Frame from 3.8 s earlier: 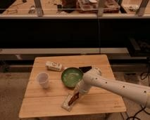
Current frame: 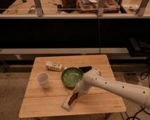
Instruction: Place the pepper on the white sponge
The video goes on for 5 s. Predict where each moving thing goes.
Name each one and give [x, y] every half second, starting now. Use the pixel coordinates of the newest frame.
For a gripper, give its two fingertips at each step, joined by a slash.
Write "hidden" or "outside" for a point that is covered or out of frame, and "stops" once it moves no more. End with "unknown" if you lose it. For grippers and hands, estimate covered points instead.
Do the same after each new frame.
dark red pepper: [73, 99] [73, 99] [71, 99] [71, 100] [70, 100] [69, 101] [68, 101] [68, 102] stops
robot's right gripper: [76, 97]/[73, 93] [76, 97]/[73, 93] [75, 97]/[72, 93] [74, 97]/[70, 94] [73, 98]/[70, 95] [71, 99]/[67, 96] [72, 99]/[67, 96] [71, 99]/[66, 95] [71, 99]/[66, 95] [71, 99]/[66, 95] [72, 99]/[65, 94]

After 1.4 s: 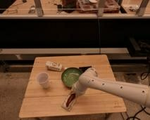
dark red pepper: [71, 100] [70, 100] [69, 101] [68, 101] [68, 102] [67, 102] [67, 102] [67, 102] [68, 101] [68, 100] [69, 100]
robot's right gripper: [74, 97]/[71, 94] [74, 98]/[70, 95] [71, 99]/[68, 96] [72, 99]/[67, 96] [71, 99]/[66, 96] [71, 99]/[66, 95] [71, 99]/[66, 95] [71, 99]/[65, 95] [76, 100]/[63, 90] [76, 99]/[62, 89] [77, 99]/[63, 89]

